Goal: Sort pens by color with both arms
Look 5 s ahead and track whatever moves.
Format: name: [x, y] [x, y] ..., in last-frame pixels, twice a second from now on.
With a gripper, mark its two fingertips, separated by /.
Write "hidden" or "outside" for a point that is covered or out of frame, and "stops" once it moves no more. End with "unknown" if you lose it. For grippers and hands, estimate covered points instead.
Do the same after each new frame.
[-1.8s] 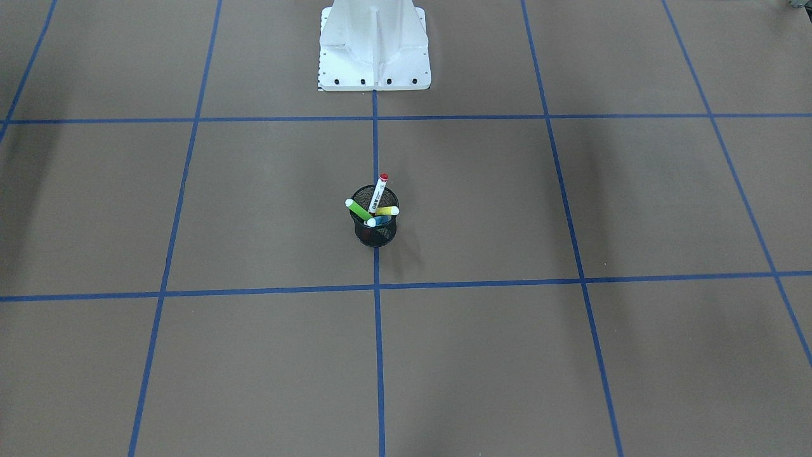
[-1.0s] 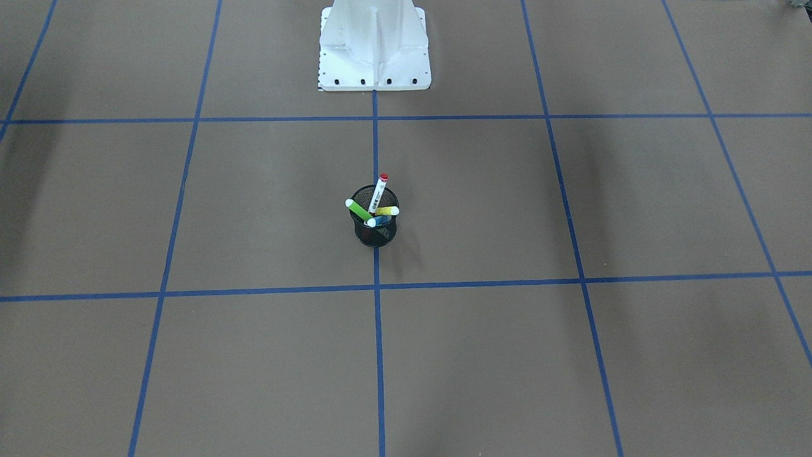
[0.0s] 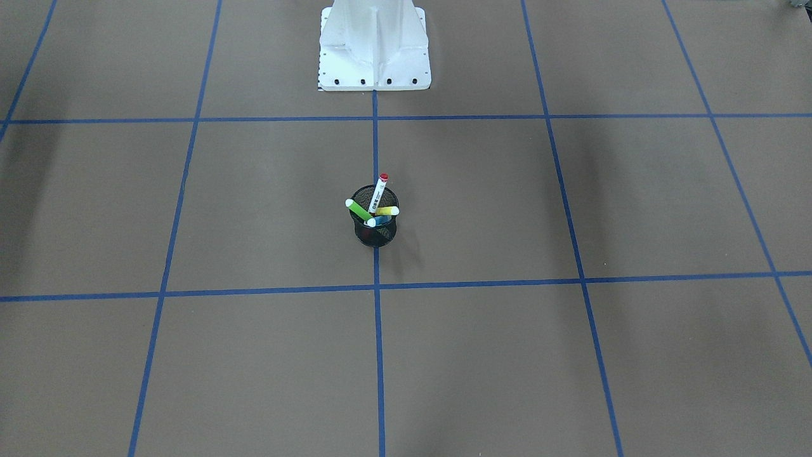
robot's left gripper: outside outside outside outside outside outside outside/[809, 219] outside/[782, 222] outside/[774, 223] stops
robot's right gripper: outside outside outside outside outside outside outside [96, 218]/[43, 215] [171, 204]/[118, 198] [223, 198]/[171, 190] [285, 211]/[231, 204]

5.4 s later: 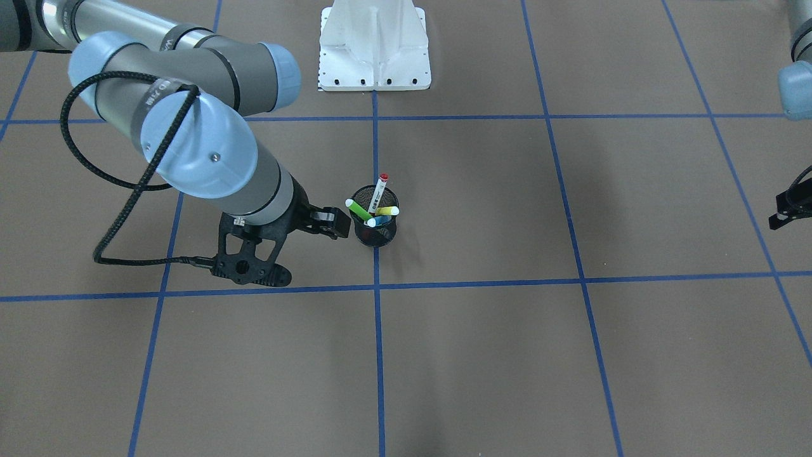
robot's right gripper: [333, 232]/[278, 223] [381, 232]/[326, 224] [387, 228]/[339, 222] [381, 228]/[347, 226] [384, 225]/[351, 223] [383, 228]/[351, 227] [387, 222]/[358, 221] [386, 220]/[363, 219] stops

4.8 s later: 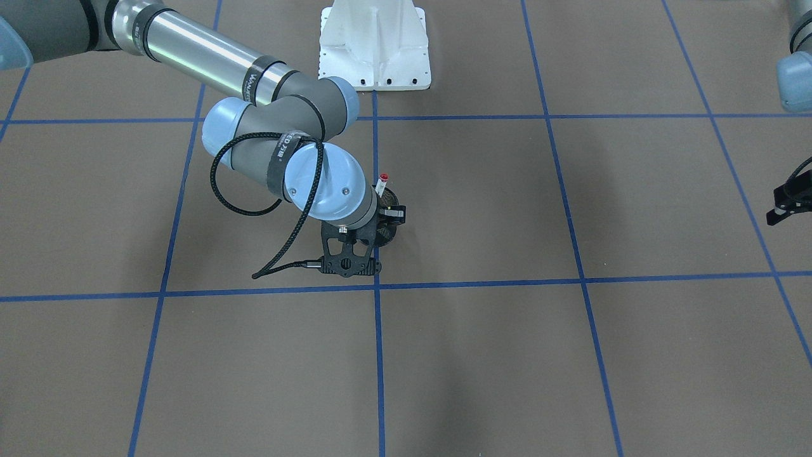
blue pen: hidden hidden hidden [390, 199] [360, 274] [330, 351] [315, 388] [317, 384] [318, 380] stops
robot's left gripper: outside/[771, 221] outside/[771, 221] outside/[771, 221] outside/[771, 220] outside/[770, 222] [811, 239]/[755, 225] [796, 248]/[742, 235] [796, 264]/[744, 251] [791, 265]/[740, 253] stops
robot's right gripper: [384, 222]/[363, 222] [380, 222]/[371, 222] [390, 211]/[380, 211] [388, 194]/[377, 195] [363, 247]/[350, 248] [333, 336]/[320, 335] [324, 380]/[311, 379] [321, 373]/[309, 372] [319, 360]/[308, 359] [330, 354]/[320, 354] [329, 357]/[318, 357]

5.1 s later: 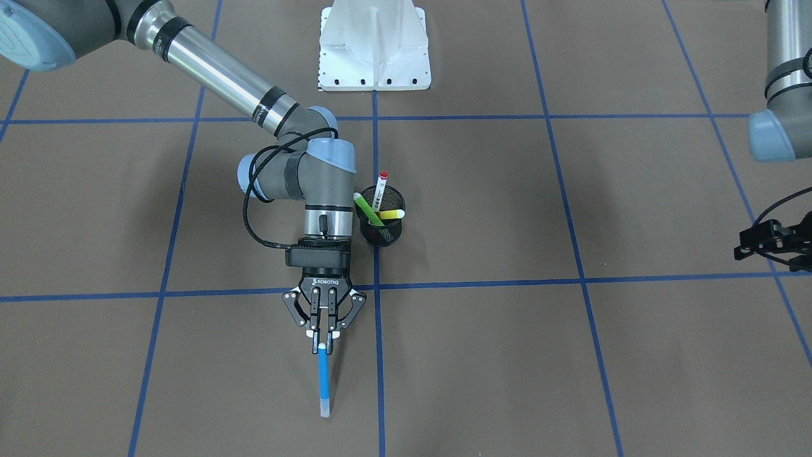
robot's left gripper: [788, 266]/[737, 255] [788, 267]/[737, 256] [750, 280]/[698, 268] [620, 258]/[571, 246] [498, 216]/[448, 204] [423, 198]/[371, 188] [400, 196]/[360, 188] [398, 191]/[362, 184] [396, 188]/[366, 183] [391, 182]/[365, 178] [392, 180]/[374, 177]
robot's right gripper: [330, 357]/[319, 356] [368, 344]/[325, 346] [368, 341]/[307, 348] [290, 346]/[225, 345] [231, 331]/[167, 324] [215, 320]/[154, 311] [214, 321]/[153, 312] [213, 321]/[152, 313] [211, 323]/[149, 314] stops

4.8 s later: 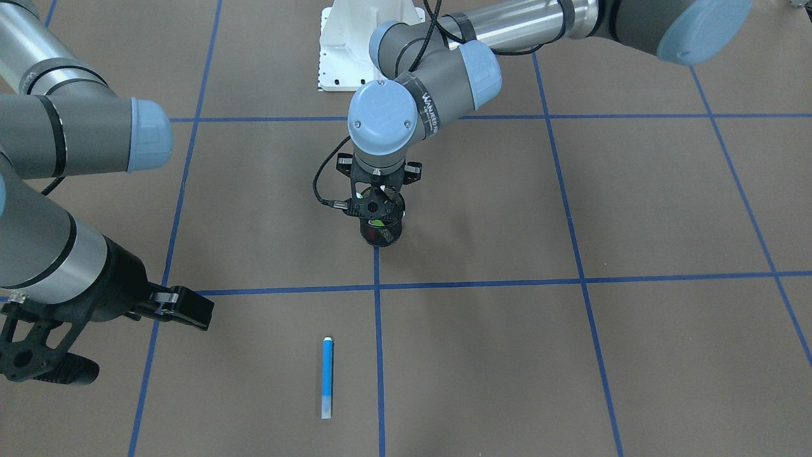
red and white marker: hidden hidden hidden [390, 178] [396, 227] [402, 276] [397, 313] [390, 347] [382, 381] [379, 378] [377, 376]
robot's left gripper: [390, 180]/[369, 177] [390, 177]/[378, 176] [387, 159]/[378, 158] [404, 128]/[395, 127] [420, 140]/[410, 138] [414, 224]/[404, 222] [398, 300]/[387, 300] [381, 334]/[371, 335] [384, 344]/[374, 345] stops
robot's right gripper: [208, 324]/[146, 316] [207, 322]/[145, 314] [205, 322]/[144, 314] [208, 318]/[147, 310] [214, 313]/[152, 307] [218, 308]/[155, 304] [220, 310]/[159, 309] [225, 309]/[164, 308] stops

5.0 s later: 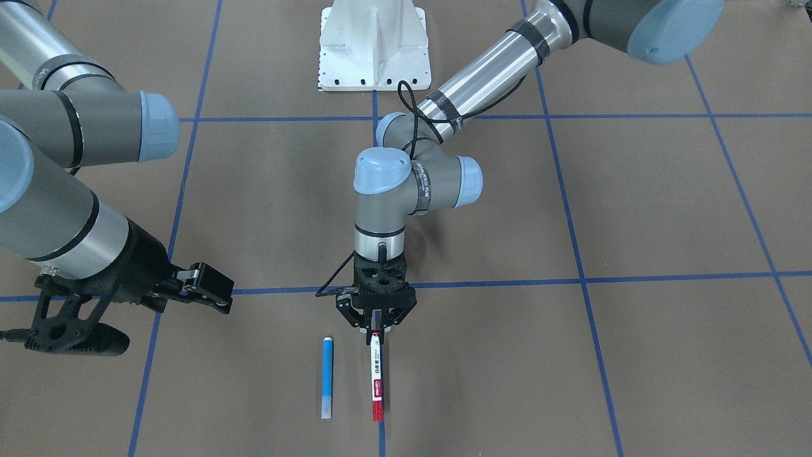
red and white marker: [377, 376] [374, 375] [371, 374] [367, 373] [364, 373] stops
robot's left gripper: [379, 341]/[369, 341] [391, 340]/[359, 342] [407, 354]/[354, 355] [462, 389]/[404, 389] [551, 399]/[493, 396] [611, 401]/[553, 395] [624, 406]/[565, 399] [624, 407]/[564, 399] [627, 402]/[568, 395] stops
robot's right gripper: [229, 308]/[168, 308] [229, 309]/[169, 309] [237, 305]/[177, 306] [283, 278]/[224, 279] [329, 246]/[273, 245] [361, 213]/[307, 211] [376, 180]/[326, 190] [377, 165]/[331, 179] [365, 175]/[336, 187] [364, 180]/[337, 193] [372, 184]/[347, 196]

